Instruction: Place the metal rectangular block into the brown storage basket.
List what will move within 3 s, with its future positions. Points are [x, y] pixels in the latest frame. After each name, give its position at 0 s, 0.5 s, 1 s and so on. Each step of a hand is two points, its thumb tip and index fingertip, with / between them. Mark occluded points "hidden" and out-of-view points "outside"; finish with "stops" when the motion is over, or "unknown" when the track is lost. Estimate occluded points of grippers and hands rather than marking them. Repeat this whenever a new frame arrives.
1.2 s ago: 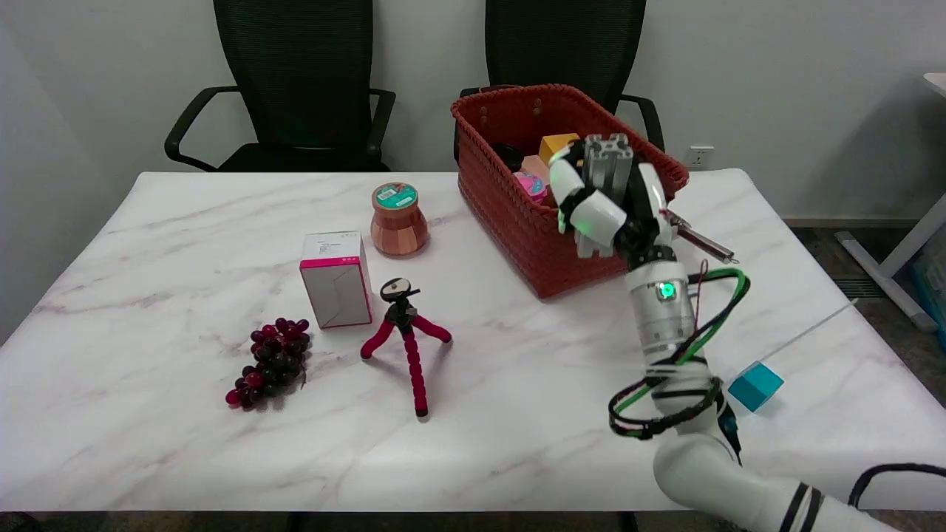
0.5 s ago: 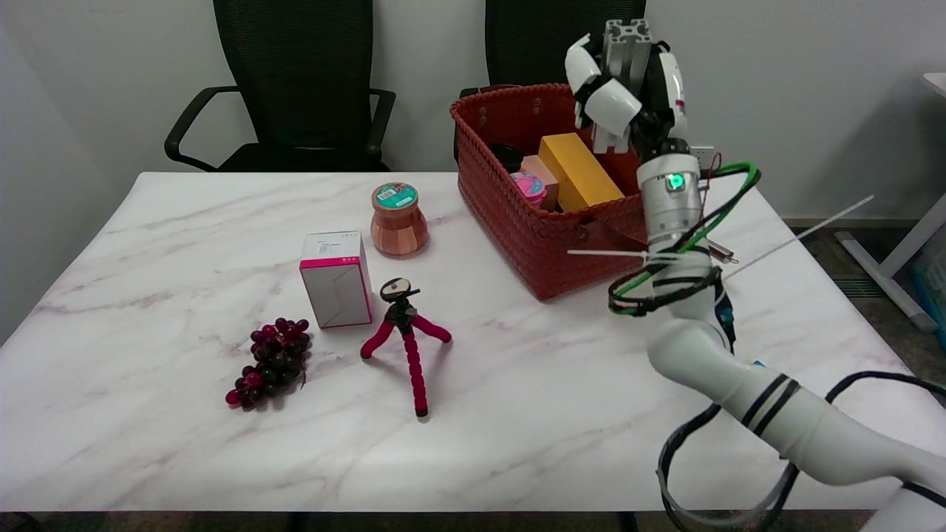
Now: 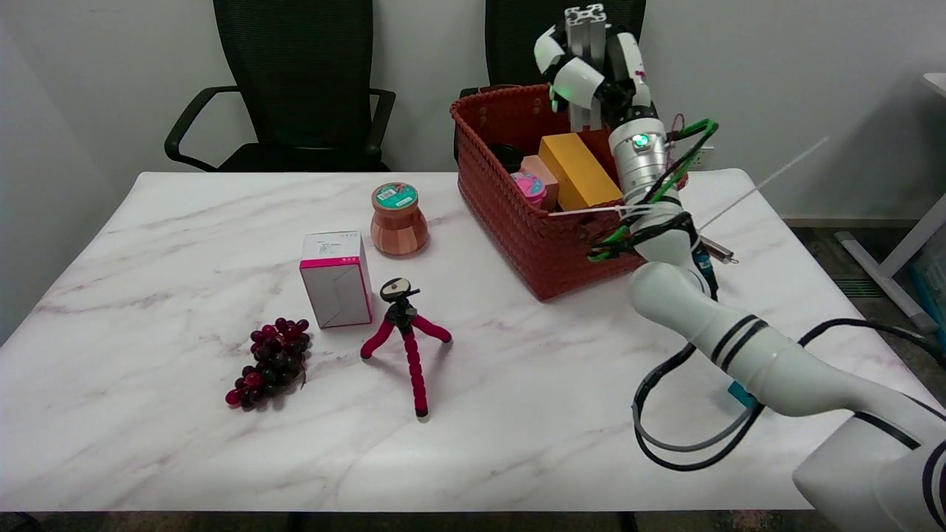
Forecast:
metal rectangular block: [587, 68] [560, 103] [548, 127] [568, 195] [594, 214] stops
five-fingered robot hand: [550, 31]/[600, 30] [522, 80]/[564, 68] [506, 117]/[545, 89] [506, 115]/[546, 58] [538, 93]/[589, 27] [602, 74]/[671, 0] [643, 81]/[726, 0]

